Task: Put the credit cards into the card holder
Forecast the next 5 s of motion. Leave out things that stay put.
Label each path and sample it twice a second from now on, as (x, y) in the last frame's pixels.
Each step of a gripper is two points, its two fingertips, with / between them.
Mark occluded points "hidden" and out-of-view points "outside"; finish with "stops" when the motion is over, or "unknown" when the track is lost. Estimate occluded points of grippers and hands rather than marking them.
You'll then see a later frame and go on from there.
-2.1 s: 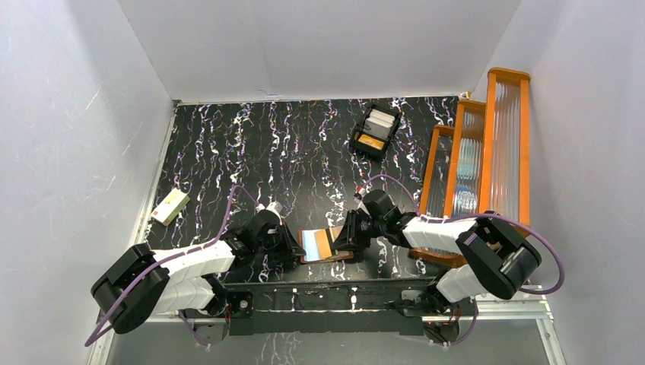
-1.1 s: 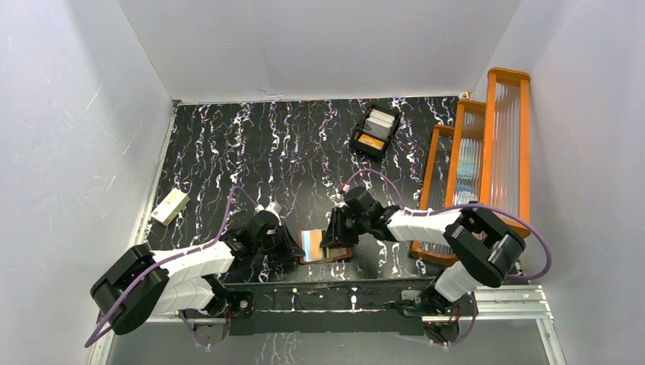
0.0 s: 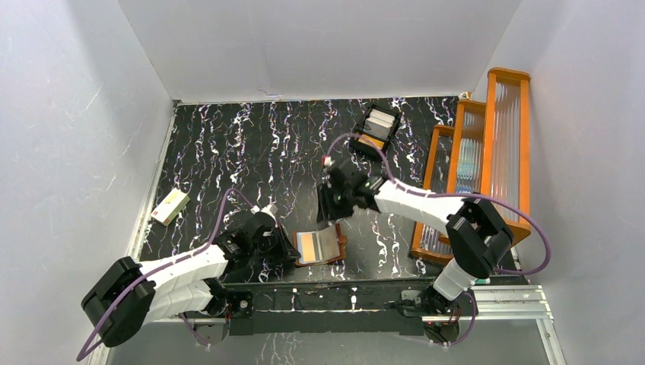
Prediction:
black card box: (375, 131) (375, 131) (373, 139) (372, 147) (370, 155) (370, 164) (369, 174) (369, 183) stops
silver credit card: (376, 129) (376, 129) (374, 136) (372, 144) (370, 152) (370, 161) (371, 169) (371, 178) (371, 178) hidden hidden
robot's left gripper: (299, 255)/(299, 255) (298, 255)/(298, 255) (297, 255)/(297, 255) (298, 252)/(298, 252) (297, 252)/(297, 252) (299, 252)/(299, 252) (298, 252)/(300, 252) (295, 242)/(302, 239) (300, 241)/(307, 239) stops
robot's right gripper: (318, 220)/(330, 218) (384, 138)/(398, 142) (384, 137)/(396, 141) (388, 143)/(393, 145) (382, 171)/(387, 173) (380, 195)/(389, 200) (379, 175)/(394, 179) (370, 174)/(382, 165) (371, 177)/(379, 162) (371, 180)/(377, 166) (373, 173)/(377, 165)

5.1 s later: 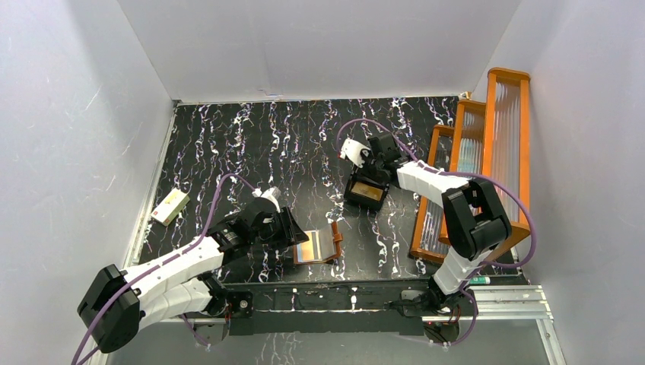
black card box: (369, 181) (371, 179) (375, 171) (377, 169) stops
silver credit card: hidden hidden (368, 157) (348, 160) (333, 170) (328, 183) (323, 200) (318, 220) (313, 239) (313, 244) (316, 245)
robot's left gripper: (301, 240)/(307, 238) (301, 240)/(307, 238) (302, 236)/(309, 234) (310, 202)/(319, 199) (312, 188)/(319, 186) (318, 182)/(321, 182) (314, 189)/(314, 189) (300, 233)/(300, 233) (306, 238)/(306, 238) (310, 239)/(310, 239) (313, 241)/(313, 241)
robot's right gripper: (373, 174)/(377, 165) (377, 166)/(377, 165) (374, 161)/(374, 161) (351, 154)/(351, 154) (339, 172)/(339, 172) (336, 183)/(336, 183) (337, 189)/(341, 189) (332, 227)/(344, 226) (332, 238)/(345, 235) (339, 243)/(349, 241) (339, 243)/(348, 241)

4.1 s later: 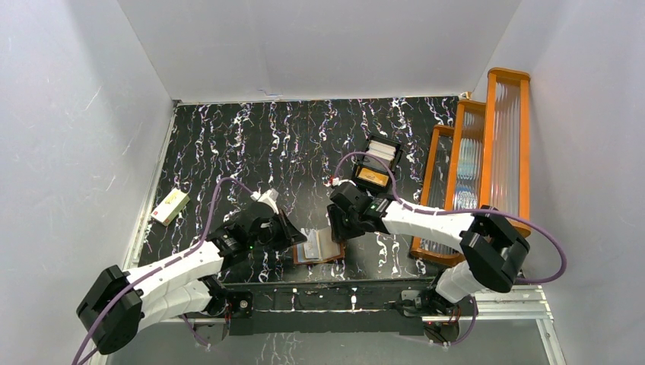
robot's left gripper: (306, 238)/(306, 238) (310, 239)/(310, 239) (313, 241)/(313, 241) (315, 241)/(315, 241) (313, 238)/(313, 238) (314, 238)/(314, 238) (314, 237)/(314, 237) (316, 238)/(316, 238) (319, 239)/(319, 239) (312, 239)/(312, 239) (315, 241)/(317, 240)

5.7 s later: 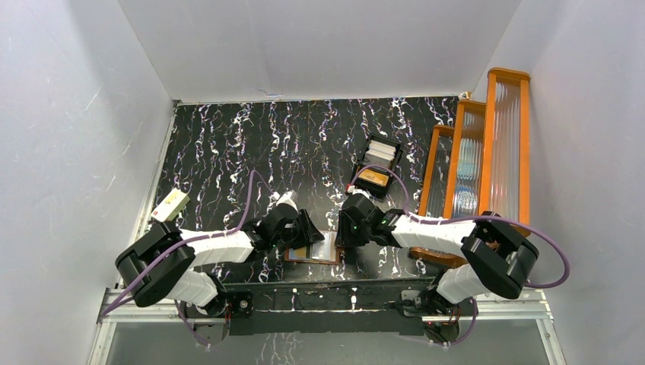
gold card with black stripe: (303, 246) (303, 246) (306, 248) (306, 248) (307, 248) (307, 247) (307, 247) (313, 245) (315, 245) (317, 243) hidden
robot's left gripper: (316, 240)/(323, 238) (321, 239)/(328, 237) (315, 239)/(325, 237) (306, 240)/(318, 238) (294, 237)/(306, 233) (287, 246)/(299, 242) (298, 247)/(303, 245) (308, 240)/(308, 240) (308, 240)/(308, 240) (308, 233)/(308, 233) (301, 230)/(301, 230)
robot's right gripper: (335, 243)/(343, 243) (335, 242)/(342, 242) (339, 240)/(350, 240) (338, 240)/(350, 240) (330, 232)/(340, 232) (330, 243)/(334, 242) (328, 242)/(331, 241) (327, 241)/(330, 241) (323, 241)/(330, 240) (326, 240)/(337, 238) (328, 222)/(344, 221)

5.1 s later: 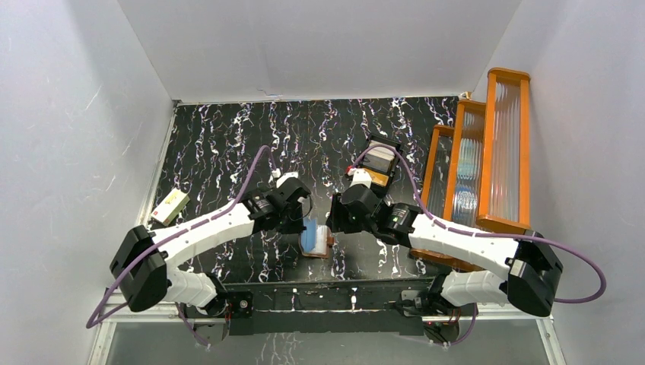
silver credit card: (378, 161) (378, 161) hidden hidden hidden hidden hidden hidden (369, 149) (349, 185) (330, 220)
robot's left gripper: (301, 229)/(301, 229) (304, 238)/(304, 238) (298, 242)/(304, 240) (298, 242)/(304, 241) (299, 242)/(305, 241) (299, 243)/(305, 241) (299, 243)/(305, 241) (300, 243)/(301, 242) (303, 241)/(303, 241) (304, 243)/(308, 241) (295, 251)/(300, 247)
robot's right gripper: (327, 222)/(343, 221) (335, 200)/(351, 195) (369, 167)/(385, 156) (377, 166)/(388, 152) (378, 160)/(385, 150) (382, 156)/(386, 151) (384, 153)/(385, 153) (384, 153)/(384, 153) (372, 148)/(372, 148) (350, 192)/(350, 192) (332, 225)/(332, 225)

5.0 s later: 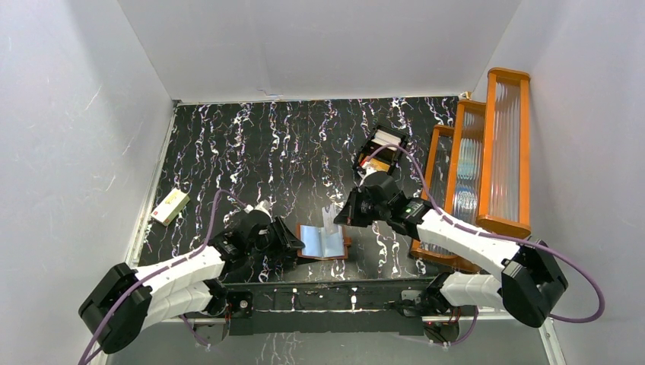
silver credit card: (331, 219) (326, 233) (324, 238) (322, 241) (319, 242) (319, 243) (314, 243) (309, 244) stops
robot's left gripper: (298, 249)/(303, 245) (294, 251)/(295, 251) (293, 253)/(293, 253) (293, 253)/(293, 253) (293, 253)/(293, 253) (294, 253)/(294, 253) (294, 253)/(294, 253) (290, 253)/(292, 253) (289, 245)/(296, 242) (292, 239)/(300, 237) (292, 239)/(300, 237)
robot's right gripper: (336, 220)/(336, 220) (329, 231)/(329, 231) (329, 238)/(329, 238) (326, 242)/(326, 242) (324, 242)/(324, 242) (323, 239)/(330, 241) (313, 245)/(320, 245) (318, 216)/(331, 214) (353, 160)/(366, 152) (379, 152)/(389, 140) (383, 151)/(391, 139)

